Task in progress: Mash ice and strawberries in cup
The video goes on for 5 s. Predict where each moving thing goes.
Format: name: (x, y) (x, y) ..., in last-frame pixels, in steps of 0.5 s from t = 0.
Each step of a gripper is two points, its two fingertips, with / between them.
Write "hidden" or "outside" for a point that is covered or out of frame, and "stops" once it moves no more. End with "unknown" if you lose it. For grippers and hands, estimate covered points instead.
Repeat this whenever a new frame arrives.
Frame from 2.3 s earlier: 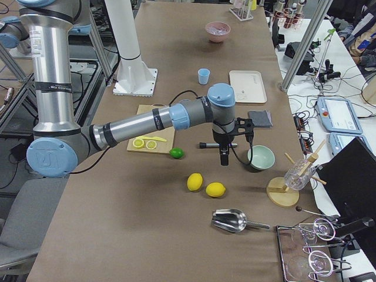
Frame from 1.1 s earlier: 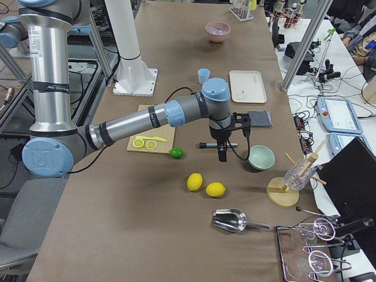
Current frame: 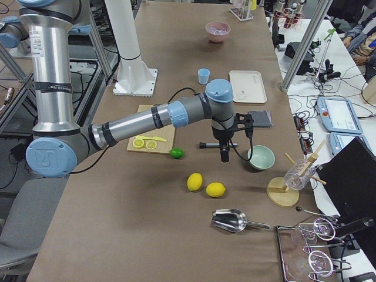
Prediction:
clear ice cube: (214, 30) (214, 30) (214, 30) (214, 30) (214, 30) (214, 30) (215, 30) (216, 29) (217, 28) (222, 27) (226, 32)
robot's left gripper: outside outside (229, 2)/(227, 8) (223, 18)/(218, 23) (218, 26)/(212, 31) (215, 28)/(210, 33) (215, 30)/(211, 34) (215, 32)/(213, 34) (217, 30)/(215, 31) (223, 26)/(222, 27) (228, 33)/(226, 33)
robot's right gripper: (225, 143)/(226, 161) (225, 143)/(226, 161) (223, 145)/(224, 163) (220, 149)/(220, 167) stops

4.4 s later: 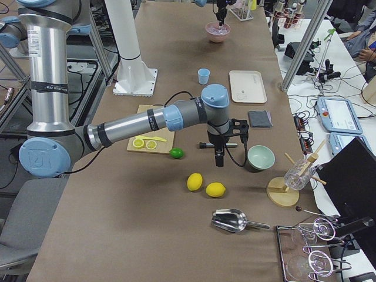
clear ice cube: (221, 26) (225, 31) (222, 43) (215, 58) hidden hidden hidden hidden hidden hidden hidden
robot's left gripper: (222, 27)/(220, 28) (228, 31)/(226, 31) (224, 43)/(222, 44) (215, 58)/(213, 59) (208, 68)/(207, 68) (207, 69)/(205, 70) (209, 67)/(204, 68) (219, 56)/(213, 58) (230, 41)/(222, 44) (232, 28)/(224, 31) (227, 26)/(218, 29)

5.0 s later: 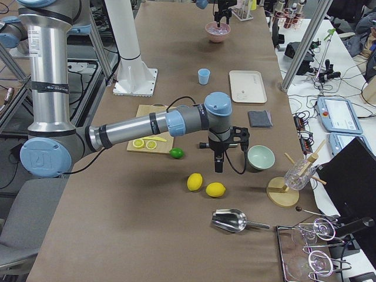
robot's left gripper: (227, 27)/(219, 29) (223, 26)/(215, 29) (222, 27)/(215, 32) (220, 31)/(214, 35) (219, 32)/(213, 37) (218, 33)/(211, 38) (217, 33)/(211, 38) (216, 35)/(213, 37) (215, 32)/(215, 32) (217, 32)/(215, 33) (217, 33)/(211, 37)

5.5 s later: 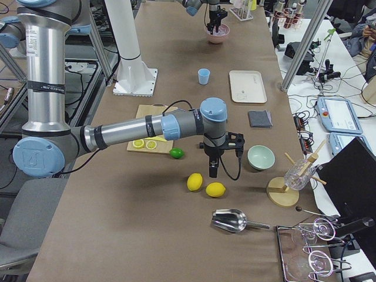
clear ice cube: (214, 32) (214, 33) (214, 33) (214, 33) (215, 31) (216, 33) (218, 38) (214, 47) (210, 56) (207, 64) (204, 72)
robot's left gripper: (216, 34)/(211, 37) (216, 34)/(211, 37) (216, 35)/(211, 37) (215, 35)/(212, 37) (215, 32)/(213, 34) (218, 31)/(216, 32) (220, 38)/(218, 39) (216, 47)/(214, 47) (208, 61)/(206, 61) (204, 67)/(202, 68) (204, 73)/(202, 74)

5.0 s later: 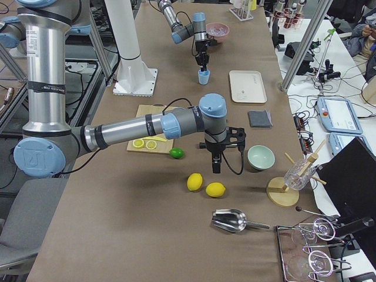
robot's left gripper: (204, 73)/(202, 74) (205, 72)/(201, 73) (215, 58)/(208, 59) (223, 44)/(216, 44) (224, 33)/(216, 34) (220, 28)/(213, 30) (219, 26)/(213, 29) (221, 28)/(215, 31) (219, 32)/(214, 35) (217, 35)/(211, 38) (216, 36)/(211, 39)

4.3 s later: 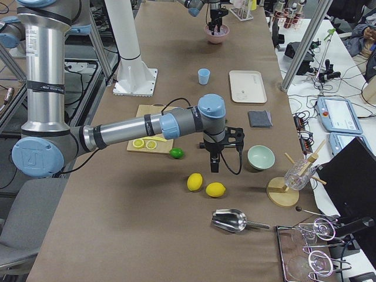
clear ice cube: (216, 33) (216, 33) (216, 32) (218, 31) (221, 30) (221, 33) (215, 45) (208, 57) (203, 66) (204, 67) (204, 69)
robot's left gripper: (218, 34)/(213, 37) (216, 36)/(211, 39) (216, 35)/(213, 37) (218, 32)/(215, 33) (221, 29)/(219, 29) (223, 33)/(221, 33) (219, 44)/(217, 44) (210, 59)/(208, 60) (203, 67)/(201, 68) (204, 70)/(201, 70) (205, 71)/(202, 72)

